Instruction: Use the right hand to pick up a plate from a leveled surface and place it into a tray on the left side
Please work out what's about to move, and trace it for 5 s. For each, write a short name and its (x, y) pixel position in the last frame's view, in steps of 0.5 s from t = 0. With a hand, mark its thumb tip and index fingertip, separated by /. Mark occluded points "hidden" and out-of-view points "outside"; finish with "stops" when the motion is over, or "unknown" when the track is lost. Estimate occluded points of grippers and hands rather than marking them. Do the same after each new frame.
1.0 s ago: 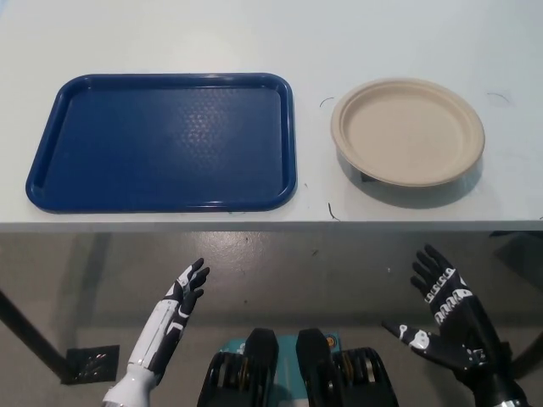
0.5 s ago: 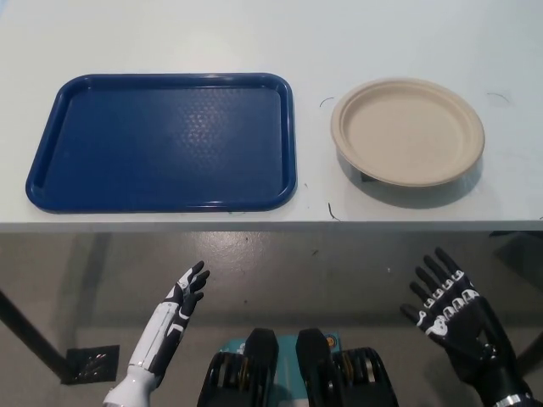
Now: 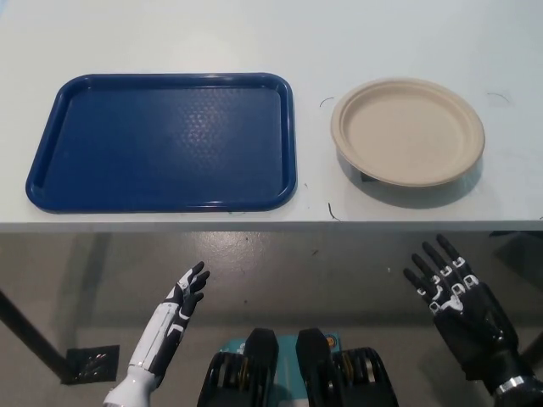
left hand: (202, 294)/(202, 263) (203, 292)/(203, 261) (205, 282)/(205, 251) (207, 276)/(207, 246) stops
right hand: (417, 281)/(440, 237) (438, 247)/(435, 213) (442, 215)/(428, 182) (438, 212)/(422, 184) (429, 217)/(414, 196) (423, 213)/(413, 197) (426, 201)/(420, 190) (425, 187)/(422, 182) (417, 173)/(417, 177) (415, 164)/(414, 173) (414, 159)/(415, 170)

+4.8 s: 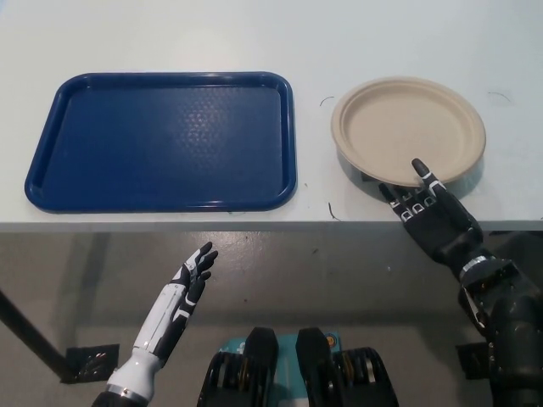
beige paper plate: (408, 132) (408, 132) (419, 129) (438, 124) (426, 100) (329, 77) (216, 87) (185, 92) (185, 89) (198, 100) (214, 135)
left hand: (209, 273)/(210, 243) (209, 273)/(210, 243) (209, 273)/(210, 243) (209, 273)/(210, 243) (209, 273)/(210, 243) (210, 272)/(211, 241) (211, 272)/(213, 241) (213, 273)/(215, 243) (216, 272)/(219, 242) (226, 278)/(223, 243) (229, 284)/(223, 245)
right hand: (416, 160)/(415, 170) (411, 158)/(414, 169) (430, 161)/(429, 170) (452, 164)/(449, 169) (441, 147)/(438, 151) (349, 121)/(352, 124) (237, 120)/(246, 116) (185, 119)/(202, 110) (159, 106)/(185, 92) (183, 124)/(205, 104) (272, 225)/(283, 196)

